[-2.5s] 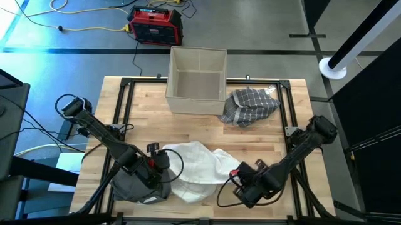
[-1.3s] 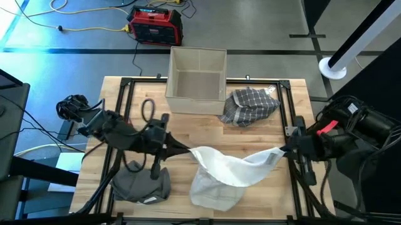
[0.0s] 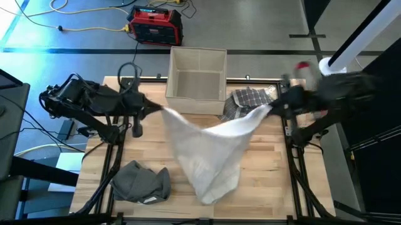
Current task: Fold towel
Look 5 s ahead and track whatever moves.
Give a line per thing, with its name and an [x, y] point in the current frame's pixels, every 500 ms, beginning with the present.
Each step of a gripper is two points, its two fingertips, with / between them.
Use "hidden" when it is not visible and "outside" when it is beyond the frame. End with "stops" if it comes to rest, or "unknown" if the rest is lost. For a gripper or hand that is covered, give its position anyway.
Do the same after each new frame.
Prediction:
white plaid towel: [212, 150] [235, 119] [222, 115] [220, 113] [216, 115] [230, 119] [235, 129] [222, 170] [228, 157] [234, 144] [229, 125]
left gripper: [163, 109]/[163, 107] [168, 81]/[168, 79] [165, 76]/[165, 73] [155, 76]/[155, 74] [152, 79]/[151, 76] [165, 82]/[164, 80] [160, 101]/[161, 99] [135, 156]/[137, 154] [157, 123]/[158, 121] [178, 91]/[178, 88] [189, 81]/[189, 79]
right gripper: [269, 110]/[268, 108] [303, 82]/[303, 78] [297, 121]/[299, 118] [295, 103]/[296, 101] [288, 103]/[288, 101] [307, 85]/[308, 82] [323, 114]/[323, 111] [334, 182]/[335, 179] [312, 138]/[313, 136] [291, 95]/[291, 92] [281, 110]/[282, 108]

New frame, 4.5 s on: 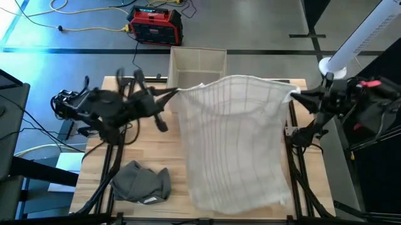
white plaid towel: [234, 144] [229, 125] [229, 143] [227, 149] [227, 149] [227, 151] [225, 160] [222, 178] [221, 170] [222, 152] [223, 148]
left gripper: [178, 91]/[178, 88] [189, 81]/[189, 79] [183, 117]/[184, 116] [192, 143]/[194, 142] [190, 143]/[192, 142] [186, 147]/[188, 146] [182, 159]/[184, 158] [178, 169]/[180, 168] [187, 136]/[188, 134] [177, 100]/[178, 98] [175, 90]/[175, 88]
right gripper: [291, 95]/[291, 92] [281, 110]/[282, 108] [280, 139]/[281, 137] [274, 144]/[274, 142] [266, 150]/[265, 148] [259, 154]/[258, 152] [257, 162]/[256, 160] [260, 176]/[259, 173] [269, 148]/[268, 146] [275, 112]/[275, 110] [278, 107]/[278, 104]

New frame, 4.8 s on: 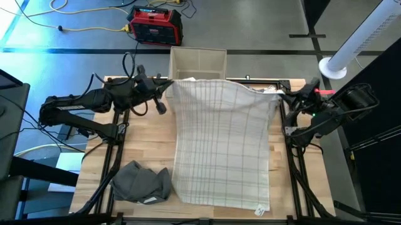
white plaid towel: [223, 143] [223, 155] [223, 165] [222, 167] stops
left gripper: [173, 82]/[173, 80] [179, 103]/[179, 101] [179, 146]/[180, 145] [175, 171]/[177, 169] [173, 179]/[177, 177] [171, 186]/[177, 182] [175, 164]/[184, 160] [187, 143]/[194, 139] [187, 144]/[194, 141] [185, 141]/[192, 139] [190, 144]/[192, 133]
right gripper: [279, 96]/[279, 93] [276, 124]/[276, 121] [273, 158]/[272, 155] [268, 178]/[267, 176] [266, 187]/[264, 184] [264, 194]/[260, 191] [268, 165]/[261, 157] [265, 144]/[261, 135] [258, 142]/[254, 134] [261, 144]/[256, 136] [261, 145]/[257, 136]

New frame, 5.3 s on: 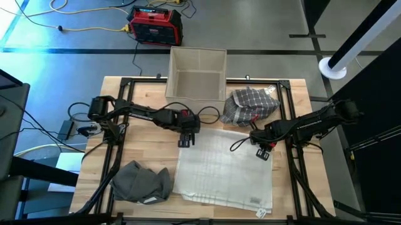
white plaid towel: [224, 169] [224, 169] [222, 169] [221, 149] [223, 162] [224, 162] [223, 164] [222, 166] [222, 166] [219, 154] [218, 154]
left gripper: [193, 145]/[192, 129] [197, 139]/[195, 126] [191, 146]/[190, 133] [187, 140]/[189, 124] [179, 166]/[184, 150] [179, 171]/[184, 157] [179, 172]/[183, 162] [179, 173]/[182, 166] [176, 171]/[180, 164] [175, 162]/[179, 158] [174, 164]/[177, 154]
right gripper: [262, 145]/[258, 137] [262, 145]/[258, 137] [262, 144]/[258, 136] [263, 133]/[259, 127] [266, 159]/[263, 154] [260, 178]/[257, 172] [258, 177]/[255, 172] [257, 176]/[254, 171] [257, 168]/[253, 163] [254, 149]/[251, 144] [252, 151]/[249, 145]

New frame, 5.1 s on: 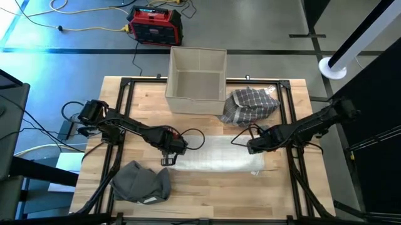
white plaid towel: [218, 154] [219, 154] [224, 154] [218, 153] [209, 151] [207, 151] [208, 152] [210, 152] [208, 153] [205, 154] [203, 154]
left gripper: [174, 164]/[177, 154] [169, 170]/[173, 163] [173, 171]/[176, 167] [180, 167]/[184, 163] [185, 163]/[188, 160] [182, 161]/[185, 158] [185, 156]/[192, 151] [190, 153]/[200, 148] [188, 154]/[194, 149] [184, 152]/[188, 148] [183, 150]/[190, 145]
right gripper: [252, 152]/[248, 145] [250, 155]/[246, 148] [254, 152]/[251, 146] [239, 145]/[237, 140] [214, 146]/[212, 141] [213, 148]/[210, 143] [224, 153]/[221, 148] [232, 155]/[228, 150] [230, 149]/[227, 144] [228, 143]/[225, 138] [229, 139]/[225, 133]

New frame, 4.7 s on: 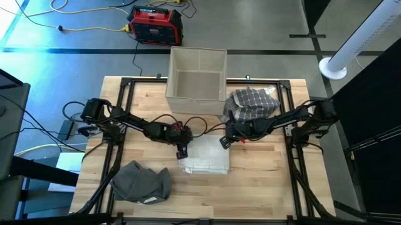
white plaid towel: [204, 154] [202, 154] [202, 154] [206, 131] stops
plain dark gray towel: [141, 184] [141, 184] [141, 184] [141, 184] [141, 184] [141, 184] [141, 184] [141, 184] [141, 184] [163, 178] [190, 170]
left gripper: [183, 152]/[187, 148] [182, 149]/[191, 142] [190, 156]/[199, 154] [193, 136]/[201, 132] [178, 142]/[186, 139] [164, 149]/[172, 146] [162, 160]/[169, 157] [156, 171]/[165, 168] [156, 178]/[165, 175] [161, 170]/[168, 167] [168, 159]/[172, 157]
right gripper: [227, 143]/[224, 138] [230, 136]/[226, 129] [232, 135]/[227, 128] [233, 140]/[228, 133] [233, 141]/[228, 134] [234, 141]/[229, 134] [237, 145]/[231, 137] [238, 147]/[232, 138] [238, 148]/[232, 138] [238, 149]/[233, 142] [238, 151]/[234, 146]

